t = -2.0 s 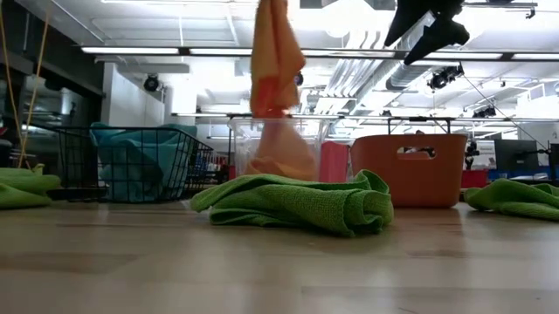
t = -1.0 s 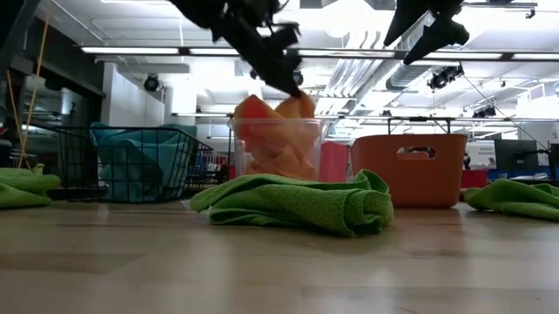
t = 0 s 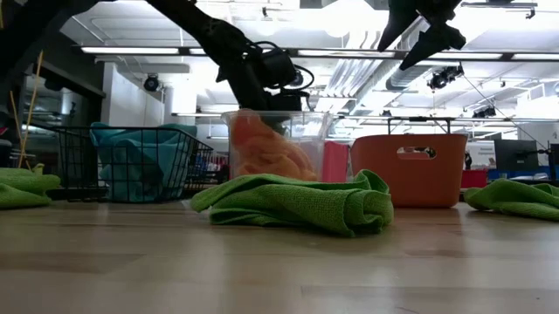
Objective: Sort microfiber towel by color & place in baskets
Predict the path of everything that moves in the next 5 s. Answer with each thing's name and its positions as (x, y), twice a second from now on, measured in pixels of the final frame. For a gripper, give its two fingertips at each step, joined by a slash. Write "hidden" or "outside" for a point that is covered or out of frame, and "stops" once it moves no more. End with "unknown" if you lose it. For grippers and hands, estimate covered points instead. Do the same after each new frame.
green microfiber towel: (521, 199) (521, 199) (521, 199) (521, 199) (519, 199) (515, 200) (456, 141) (393, 116) (382, 103) (370, 90) (411, 113)
orange plastic basket: (408, 170) (408, 170) (408, 170) (408, 170) (408, 170) (408, 170) (408, 170) (408, 170) (416, 170) (425, 170) (425, 170)
robot's left gripper: (286, 165)/(286, 165) (287, 152)/(288, 152) (273, 87)/(279, 80) (246, 2)/outside outside outside outside outside outside outside outside
robot's right gripper: (379, 52)/(400, 68) (378, 51)/(399, 68) (376, 48)/(396, 67) (507, 109)/(528, 131) (550, 198)/outside (554, 232)/outside (422, 45)/(423, 45) (399, 60)/(399, 60) (429, 99)/(429, 99) (387, 48)/(387, 48) (395, 70)/(395, 70)

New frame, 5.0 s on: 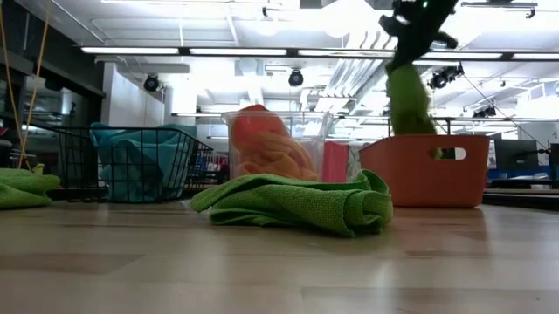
green microfiber towel: (411, 113) (392, 133) (413, 124) (427, 148) (425, 170) (425, 170) (425, 170) hidden hidden hidden (425, 170)
green microfiber towel: (297, 203) (297, 203) (297, 203) (297, 203) (297, 203) (297, 203) (297, 203) (336, 173) (402, 123) (424, 92) (419, 75)
robot's right gripper: (395, 70)/(395, 70) (369, 98)/(369, 98) (404, 81)/(404, 81) (397, 108)/(402, 109) (384, 72)/(409, 83) (374, 55)/(392, 104) (335, 156)/(368, 185) (335, 225)/(359, 221) (436, 112)/(436, 112) (452, 39)/(452, 39) (434, 44)/(435, 44)

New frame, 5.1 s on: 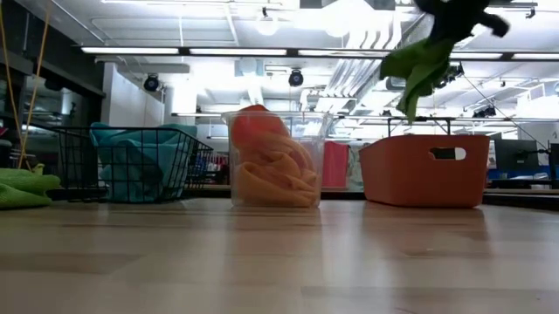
green microfiber towel: (418, 72) (420, 107) (423, 142) (425, 163) stops
green microfiber towel: (21, 188) (21, 188) (21, 188) (21, 188) (21, 188) (21, 187) (22, 187) (20, 187) (33, 176) (196, 90) (367, 33)
robot's left gripper: outside outside outside outside outside (27, 80)/(25, 67) outside outside outside outside outside
robot's right gripper: (426, 54)/(426, 54) (405, 90)/(405, 90) (412, 138)/(412, 138) (404, 129)/(415, 132) (396, 95)/(416, 108) (384, 66)/(402, 85) (384, 66)/(402, 85) (384, 66)/(402, 86) (384, 51)/(401, 76) outside/(401, 1) outside

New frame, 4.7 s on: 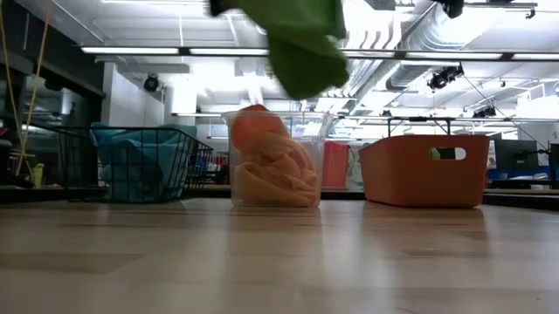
green microfiber towel: (299, 37) (412, 31) (421, 104) (433, 141) stops
robot's left gripper: outside outside (406, 76)/(407, 75) (388, 82)/(400, 74) (319, 34)/(326, 20) outside outside (167, 23)/outside (164, 16)/outside stops
robot's right gripper: outside outside outside outside outside outside outside/(397, 4) outside/(396, 9) outside/(396, 9) outside/(396, 6) outside/(405, 9)

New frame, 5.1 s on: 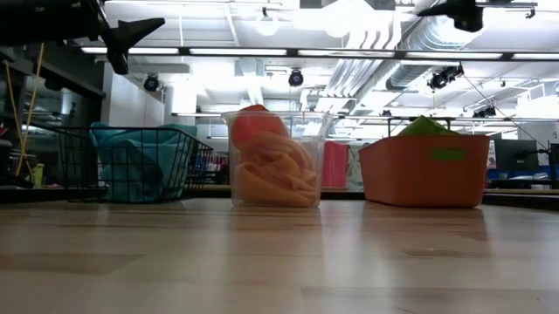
robot's left gripper: (164, 19)/outside (162, 12)/outside (159, 16)/(158, 15) (159, 31)/(159, 31) (155, 56)/(155, 56) (154, 57)/(154, 57) (155, 58)/(154, 58) (155, 68)/(155, 68) stops
robot's right gripper: outside/(415, 13) outside/(449, 3) outside outside outside outside outside outside (448, 78)/(448, 78) (449, 84)/(449, 84) (449, 84)/(449, 84)

